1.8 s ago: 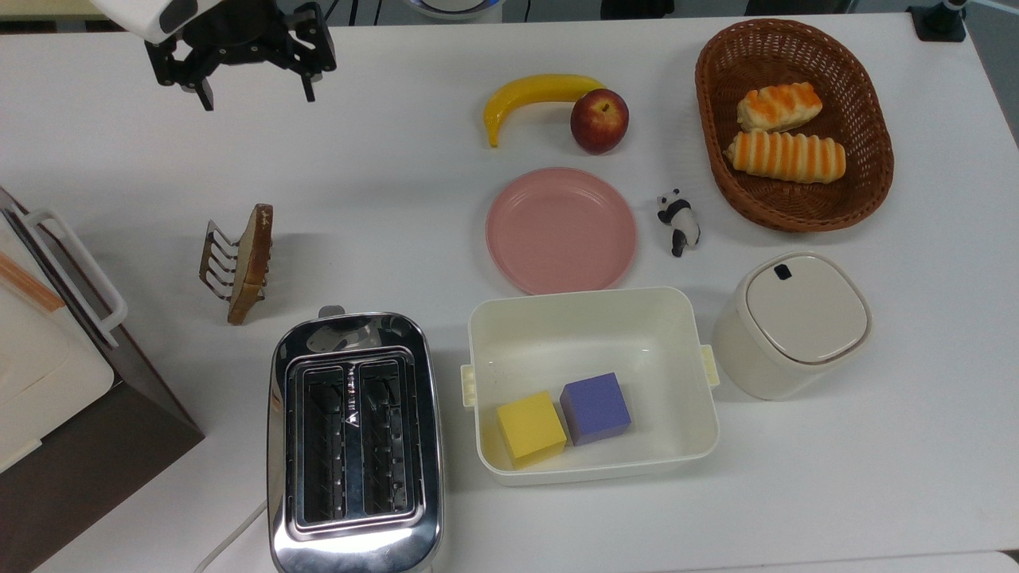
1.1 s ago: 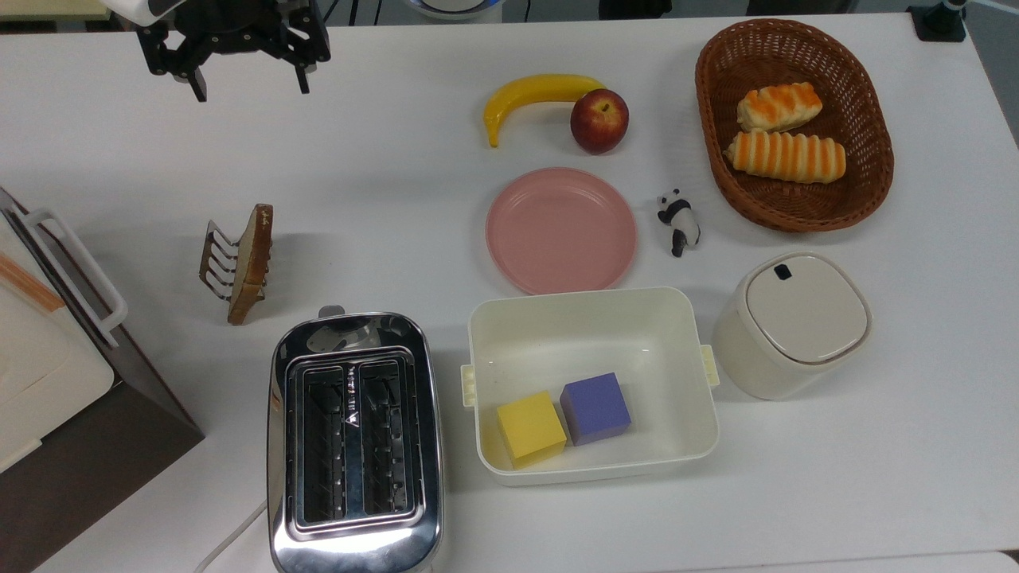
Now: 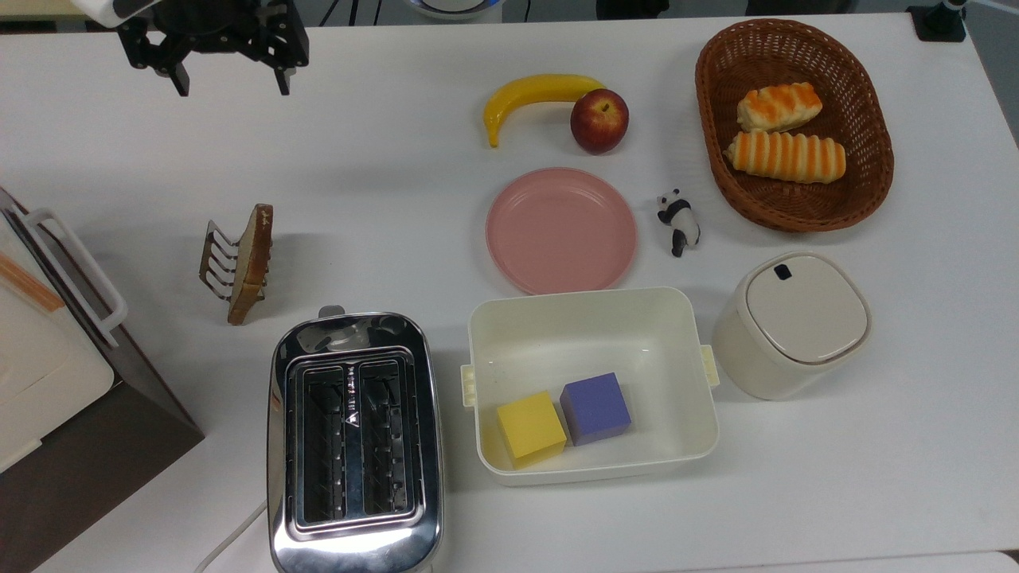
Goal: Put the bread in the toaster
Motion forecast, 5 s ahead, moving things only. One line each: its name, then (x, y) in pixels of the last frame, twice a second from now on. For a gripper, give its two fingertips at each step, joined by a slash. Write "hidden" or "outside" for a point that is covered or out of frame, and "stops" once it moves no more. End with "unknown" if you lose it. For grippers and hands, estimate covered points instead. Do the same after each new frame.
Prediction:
slice of bread: (252, 264) (252, 264) (252, 264) (252, 264) (252, 264) (252, 264) (252, 264) (252, 264) (247, 263) (241, 260) (231, 255)
gripper: (190, 89)/(282, 89) (202, 116)/(288, 115) (208, 130)/(292, 128) (202, 155)/(286, 155) (212, 178)/(294, 181) (217, 184)/(299, 187) (230, 217)/(297, 222) (251, 224)/(280, 226) (257, 224)/(272, 225) (256, 224)/(263, 224) (244, 222)/(252, 223)

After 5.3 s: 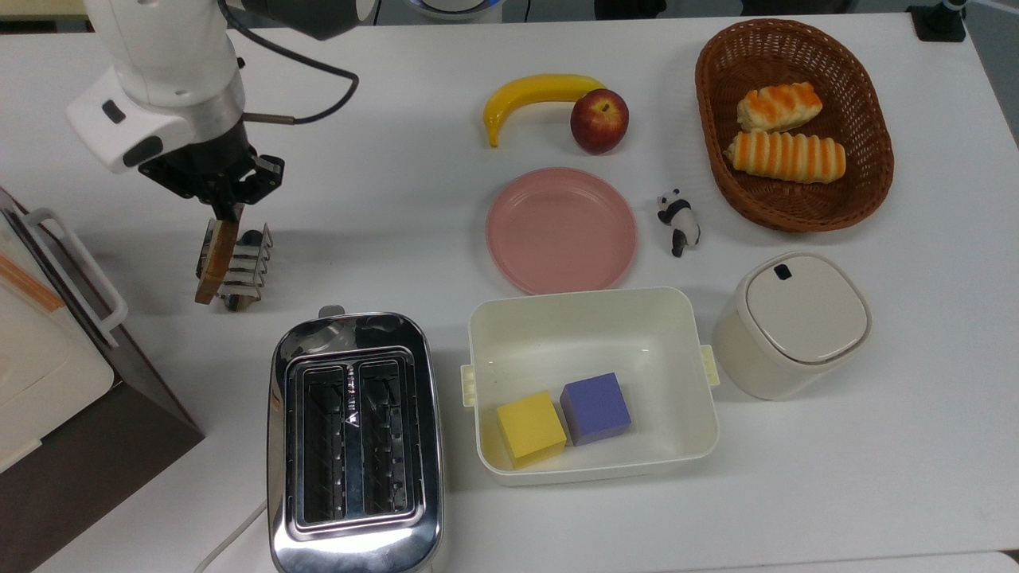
slice of bread: (220, 250) (261, 260) (256, 261) (256, 261) (256, 261) (252, 266) (236, 263) (207, 255) (200, 296) (215, 348) (285, 375)
gripper: (226, 213)/(234, 213) (208, 219)/(216, 220) (196, 224)/(240, 230) (207, 218)/(290, 223) (241, 232)/(309, 233) (261, 236)/(272, 235) (234, 228)/(246, 228) (207, 214)/(217, 215) (199, 251)/(208, 253) (222, 290)/(232, 292) (292, 317)/(303, 318)

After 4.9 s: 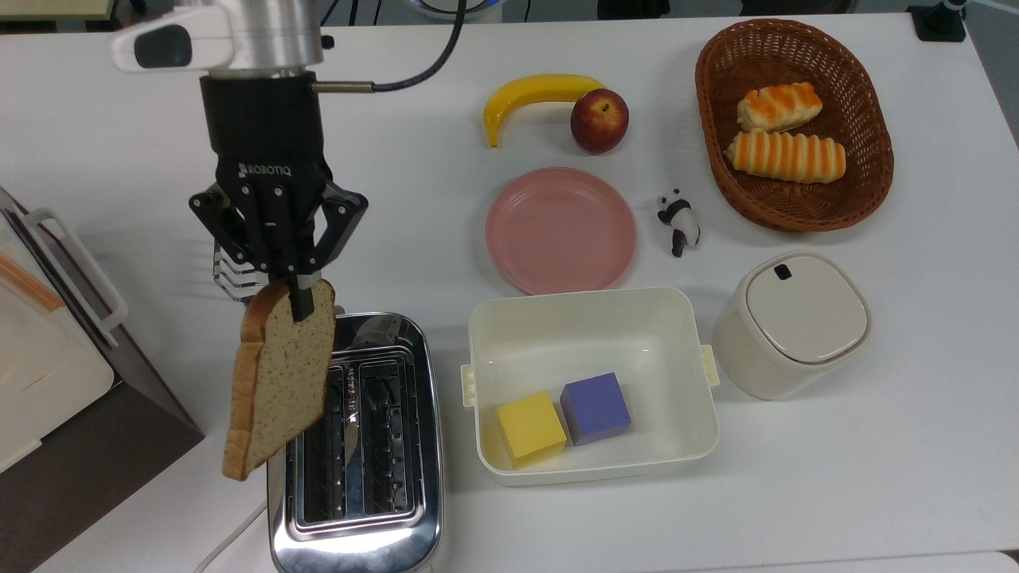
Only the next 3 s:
slice of bread: (280, 372) (311, 387) (332, 375) (326, 377) (329, 434) (330, 442) (330, 442)
gripper: (288, 314)/(299, 315) (317, 335)/(328, 336) (336, 311)/(347, 311) (322, 308)/(354, 308) (310, 305)/(352, 305) (265, 268)/(345, 268) (215, 158)/(309, 154)

